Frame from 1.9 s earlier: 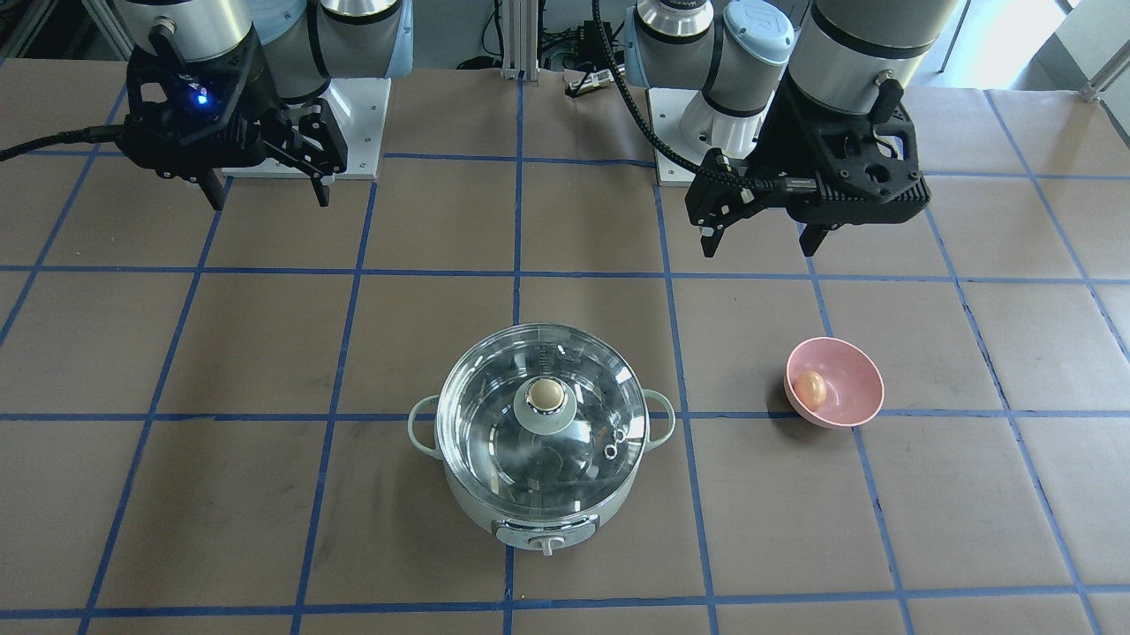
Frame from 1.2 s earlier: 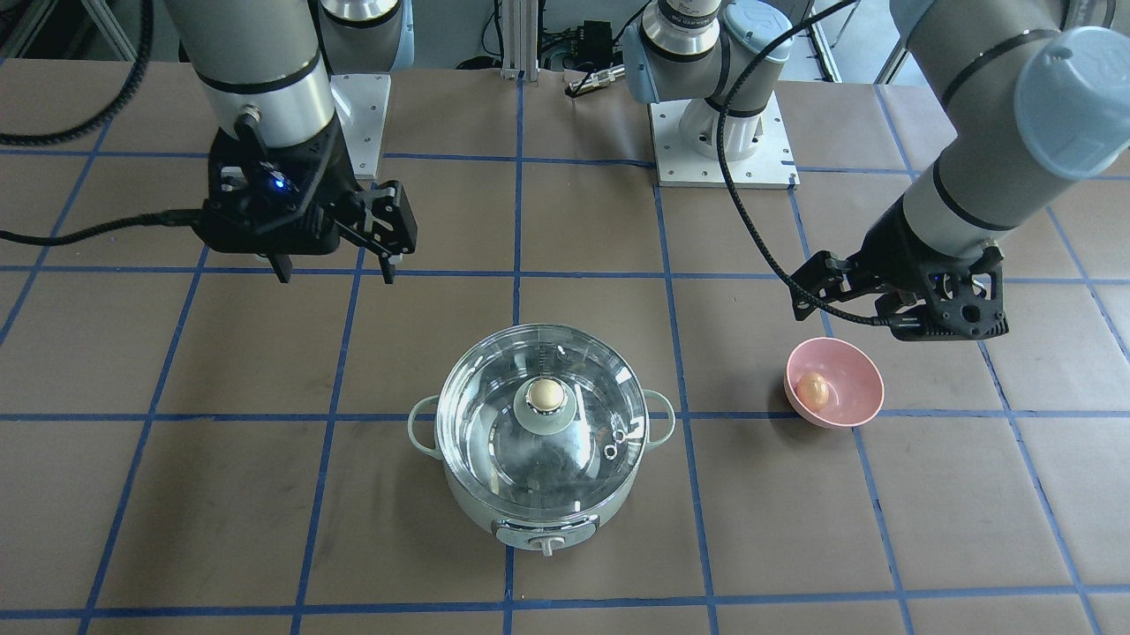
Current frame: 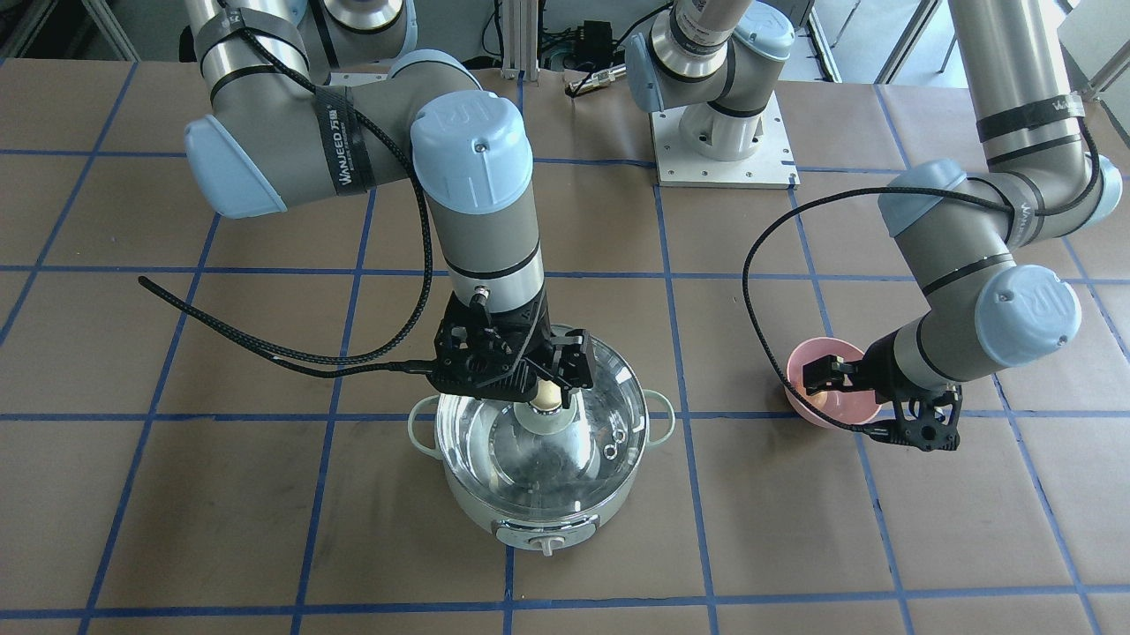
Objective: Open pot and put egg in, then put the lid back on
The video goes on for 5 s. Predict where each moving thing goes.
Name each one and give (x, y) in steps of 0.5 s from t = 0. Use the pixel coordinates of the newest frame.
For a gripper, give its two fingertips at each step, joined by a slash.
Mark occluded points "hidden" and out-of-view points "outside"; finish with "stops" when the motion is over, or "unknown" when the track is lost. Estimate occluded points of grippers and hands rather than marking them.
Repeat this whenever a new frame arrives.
glass pot lid with knob: (542, 416) (542, 416) (542, 416) (542, 416) (542, 416) (542, 416) (440, 409) (337, 402) (235, 395) (216, 392) (201, 388)
robot's left gripper: (874, 396)/(810, 389) (872, 392)/(810, 384) (863, 379)/(803, 370) (857, 379)/(797, 369) (855, 381)/(796, 371) (853, 384)/(794, 374) (851, 389)/(795, 380) (849, 390)/(795, 381) (845, 390)/(795, 381) (837, 390)/(796, 383) (831, 389)/(803, 384)
robot's right gripper: (563, 403)/(484, 395) (578, 408)/(502, 399) (572, 411)/(519, 405) (573, 413)/(523, 407) (569, 412)/(527, 409) (568, 410)/(525, 407) (485, 398)/(438, 396) (342, 386)/(293, 383) (256, 384)/(205, 382) (231, 381)/(181, 381) (217, 378)/(166, 379)

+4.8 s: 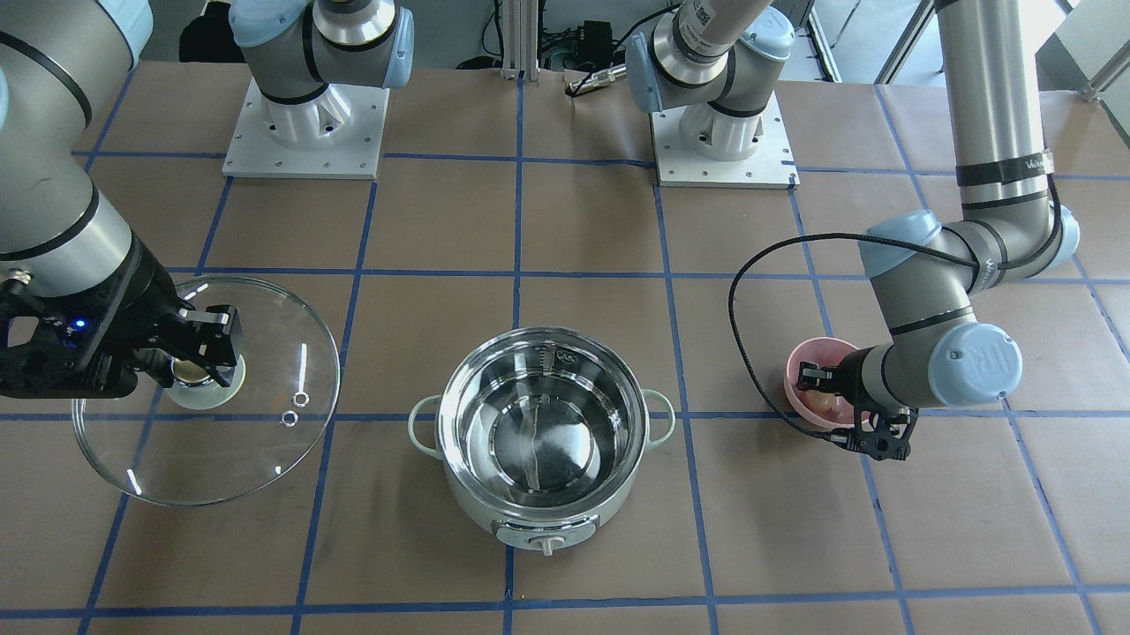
glass pot lid with knob: (207, 390) (195, 386) (189, 385) (189, 385) (189, 385) (190, 385) (191, 385) (191, 385) (191, 385) (204, 386) (231, 388)
brown egg: (819, 399) (829, 386) (782, 388) (678, 405) (575, 423) (533, 430) (517, 432) (518, 433) (519, 434) (507, 430) (482, 423)
robot's left gripper: (830, 389)/(802, 384) (836, 387)/(807, 382) (842, 361)/(811, 358) (735, 381)/(699, 374) (589, 411)/(554, 404) (543, 427)/(509, 420) (536, 421)/(503, 413) (541, 425)/(509, 418) (551, 424)/(516, 418) (582, 374)/(510, 363) (650, 253)/(570, 246)
robot's right gripper: (226, 379)/(176, 380) (210, 376)/(159, 378) (207, 374)/(156, 375) (207, 373)/(156, 376) (208, 374)/(157, 376) (209, 373)/(158, 375) (209, 373)/(158, 375) (209, 373)/(158, 375) (209, 373)/(158, 375) (212, 373)/(161, 375) (248, 375)/(198, 376)

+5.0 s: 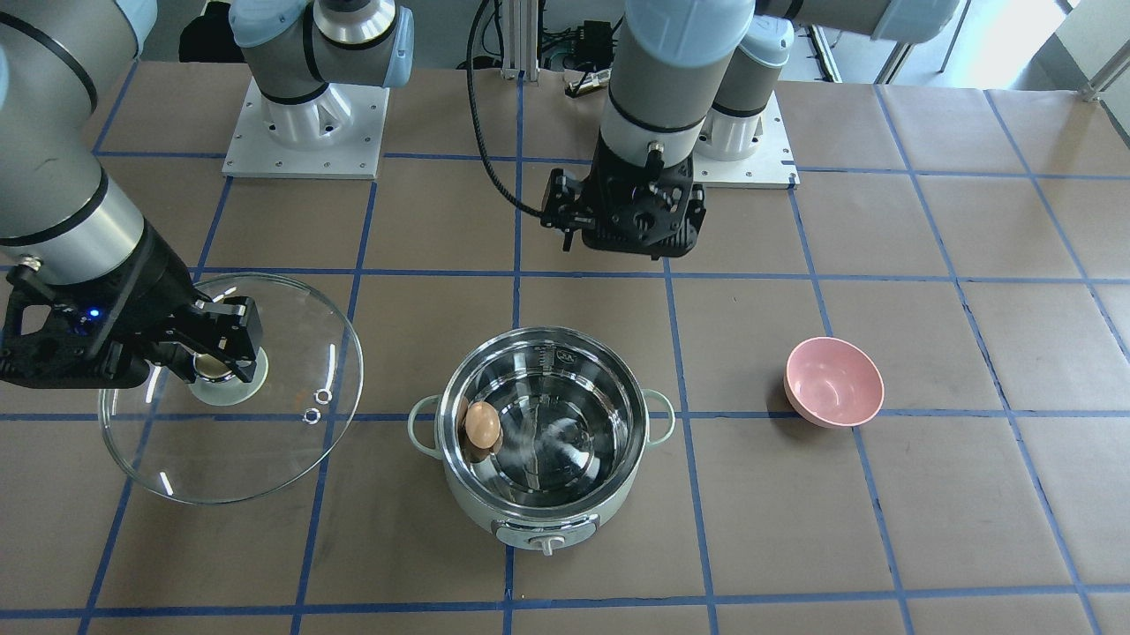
glass pot lid with knob: (231, 388) (364, 399) (472, 405) (535, 408) (540, 409) (546, 411) stops
robot's left gripper: (650, 253)/(570, 246) (738, 198)/(654, 194) (791, 224)/(708, 220) stops
robot's right gripper: (248, 375)/(198, 376) (375, 382)/(328, 378) (500, 396)/(456, 390) (558, 400)/(516, 393) (563, 402)/(521, 395) (566, 404)/(525, 396) (567, 407)/(526, 399) stops

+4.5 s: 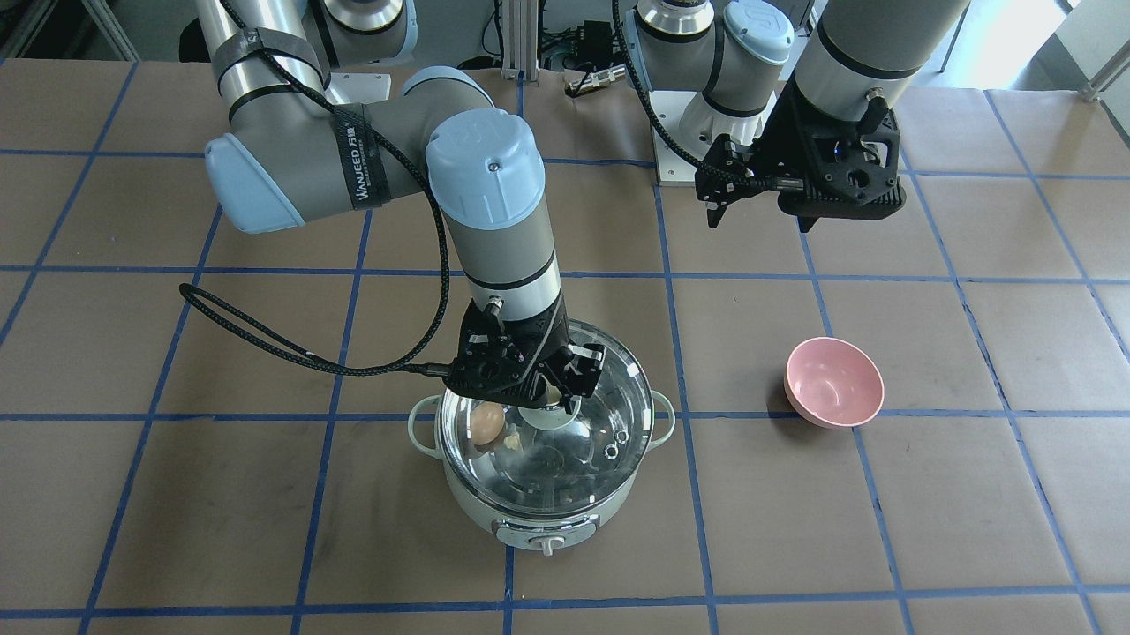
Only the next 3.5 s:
robot's right gripper: (569, 409)/(529, 402) (575, 408)/(522, 398) (574, 405)/(497, 394) (469, 362)/(384, 359) (351, 229)/(256, 235) (333, 197)/(236, 204) (331, 208)/(235, 213) (329, 208)/(233, 213)

